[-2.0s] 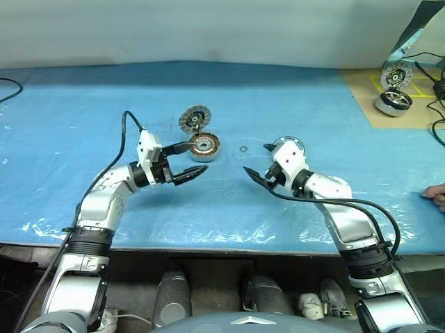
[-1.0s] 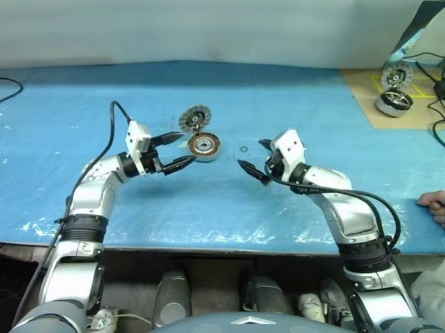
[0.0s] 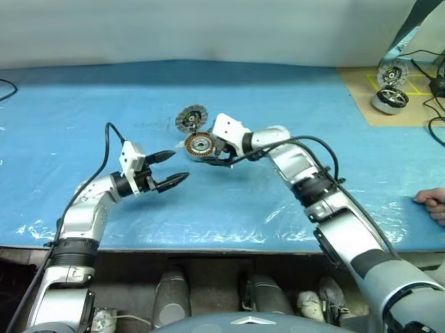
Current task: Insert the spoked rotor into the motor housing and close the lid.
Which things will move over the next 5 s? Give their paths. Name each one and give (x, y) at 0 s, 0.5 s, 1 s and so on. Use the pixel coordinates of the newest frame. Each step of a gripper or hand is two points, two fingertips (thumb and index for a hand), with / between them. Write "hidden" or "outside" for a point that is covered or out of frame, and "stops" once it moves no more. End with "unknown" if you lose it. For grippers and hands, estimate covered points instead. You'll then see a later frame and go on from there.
motor housing with copper coils: (200, 146) (199, 146) (197, 147) (213, 154) (216, 160) (211, 161) (209, 160) (209, 157) (213, 155) (216, 155) (211, 155)
round motor lid: (191, 119) (191, 119) (190, 119) (204, 127) (206, 135) (202, 140) (195, 135) (195, 133) (198, 130) stops
left gripper: (176, 153)/(190, 173) (174, 160)/(188, 180) (177, 156)/(192, 176) (182, 153)/(198, 172) (187, 151)/(202, 171) (191, 151)/(204, 171) (182, 160)/(193, 178) (173, 166)/(184, 183) (179, 171)/(191, 189) stops
right gripper: (200, 160)/(208, 133) (197, 165)/(202, 139) (197, 165)/(200, 142) (215, 170)/(215, 147) (215, 174)/(216, 152) (205, 175)/(207, 154) (198, 169)/(205, 150) (196, 164)/(203, 147) (198, 160)/(206, 146) (207, 161)/(213, 147) (229, 164)/(225, 142)
human hand: (413, 199)/(426, 203) (412, 198)/(424, 202) (409, 197)/(422, 200) (416, 203)/(430, 207) (413, 200)/(426, 204) (405, 194)/(419, 198) (405, 194)/(419, 198) (408, 195)/(421, 199) (415, 200)/(428, 203) (418, 204)/(431, 208) (411, 197)/(423, 200)

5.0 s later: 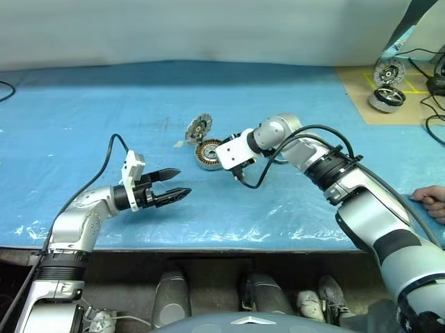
round motor lid: (199, 129) (197, 129) (200, 127) (206, 122) (200, 126) (201, 128) (202, 128) (204, 127) (204, 127) (202, 127) (197, 128)
small ring washer: hidden hidden hidden hidden hidden hidden (240, 148) (237, 145) (230, 136) (227, 133) hidden
left gripper: (181, 171)/(192, 189) (184, 171)/(194, 189) (185, 173)/(196, 191) (191, 175)/(201, 194) (193, 176)/(203, 196) (190, 174)/(201, 194) (188, 172)/(198, 192) (188, 167)/(198, 186) (188, 166)/(199, 186) (186, 165)/(198, 184) (183, 162)/(196, 182)
right gripper: (229, 164)/(225, 142) (220, 164)/(220, 142) (216, 163)/(218, 142) (208, 164)/(209, 144) (207, 171)/(208, 149) (216, 164)/(223, 147) (226, 155)/(240, 142) (228, 154)/(245, 142) (227, 159)/(242, 146) (225, 158)/(238, 146) (219, 151)/(229, 142)
human hand: (411, 197)/(423, 200) (408, 196)/(421, 200) (409, 196)/(421, 200) (406, 195)/(419, 198) (406, 195)/(419, 198) (409, 196)/(421, 200) (411, 198)/(424, 202) (368, 177)/(376, 182) (268, 147)/(266, 145) (247, 136)/(239, 129) (290, 139)/(281, 133)

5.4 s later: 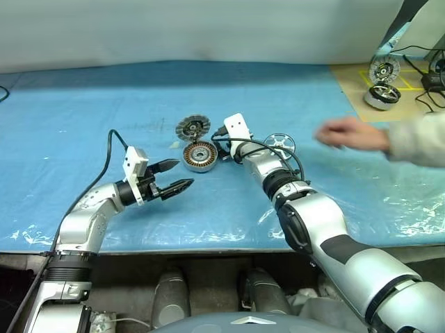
right gripper: (215, 146)/(222, 138) (214, 146)/(221, 139) (216, 146)/(223, 140) (222, 148)/(226, 144) (229, 150)/(231, 147) (235, 153)/(237, 151) (227, 153)/(229, 150) (202, 151)/(204, 149) (197, 154)/(199, 152) stops
human hand: (324, 142)/(315, 136) (252, 121)/(239, 118) (359, 174)/(355, 174) outside outside outside outside outside outside outside outside

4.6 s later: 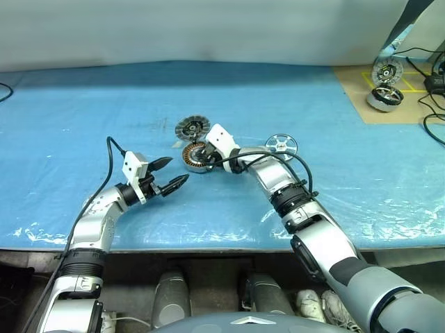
right gripper: (196, 155)/(198, 153) (196, 154)/(198, 152) (195, 154)/(197, 152) (195, 155)/(197, 153) (195, 155)/(197, 153) (191, 160)/(204, 146) (190, 147)/(197, 143) (191, 151)/(196, 148) stops

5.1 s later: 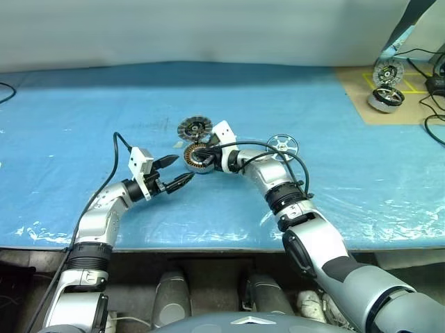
left gripper: (179, 156)/(195, 173) (180, 155)/(195, 172) (180, 155)/(195, 172) (180, 154)/(195, 171) (180, 153)/(195, 170) (188, 155)/(202, 172) (199, 156)/(211, 175) (203, 158)/(215, 177) stops
right gripper: (193, 153)/(195, 150) (194, 150)/(196, 147) (196, 157)/(198, 153) (196, 153)/(198, 149) (197, 144)/(200, 142) (225, 148)/(230, 141) (259, 151)/(267, 140) (275, 155)/(283, 142) (279, 157)/(285, 144) (283, 159)/(286, 146) (285, 159)/(287, 149)

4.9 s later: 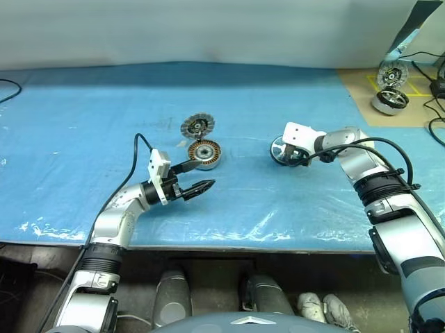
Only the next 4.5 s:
spoked rotor: (286, 151) (285, 152) (238, 148) (224, 173) (222, 173) (222, 173) (222, 173) (221, 173) (225, 169) (215, 148)
left gripper: (202, 161)/(216, 180) (202, 159)/(216, 179) (184, 153)/(198, 171) (175, 153)/(191, 171) (179, 156)/(195, 174) (181, 157)/(196, 176) (182, 157)/(197, 175) (183, 157)/(198, 175) stops
right gripper: (285, 159)/(287, 148) (284, 159)/(285, 152) (238, 149)/(244, 139) (231, 147)/(236, 137) (223, 173)/(227, 160) (222, 185)/(229, 159) (221, 181)/(227, 163) (220, 177)/(225, 166) (223, 173)/(228, 163) (215, 151)/(219, 144)

